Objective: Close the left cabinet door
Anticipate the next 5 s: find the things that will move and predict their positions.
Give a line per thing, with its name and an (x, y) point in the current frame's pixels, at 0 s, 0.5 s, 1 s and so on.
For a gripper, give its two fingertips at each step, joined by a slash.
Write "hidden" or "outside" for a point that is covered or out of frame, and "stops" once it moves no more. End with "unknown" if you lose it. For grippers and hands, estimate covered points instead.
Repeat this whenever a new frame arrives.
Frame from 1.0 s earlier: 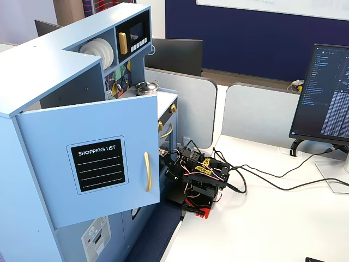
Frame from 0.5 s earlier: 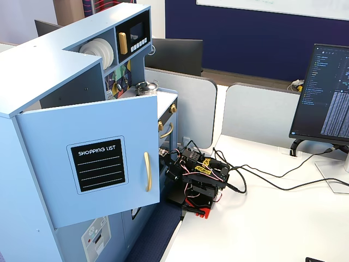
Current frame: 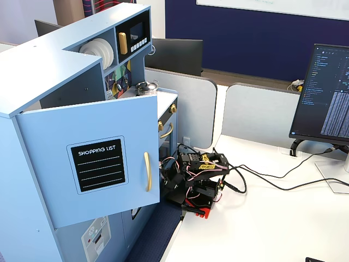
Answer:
blue cabinet door with shopping list: (95, 159) (95, 159) (95, 159) (95, 159) (94, 156) (84, 150) (74, 144) (70, 142) stops
black robot gripper: (153, 197)/(158, 201) (158, 212)/(165, 214) (170, 219)/(178, 222) (166, 223)/(174, 225) (149, 217)/(156, 220) (130, 195)/(135, 199) (112, 173)/(115, 179) (106, 165)/(107, 171) (119, 165)/(119, 170) (136, 164)/(136, 168) (156, 176)/(157, 179)

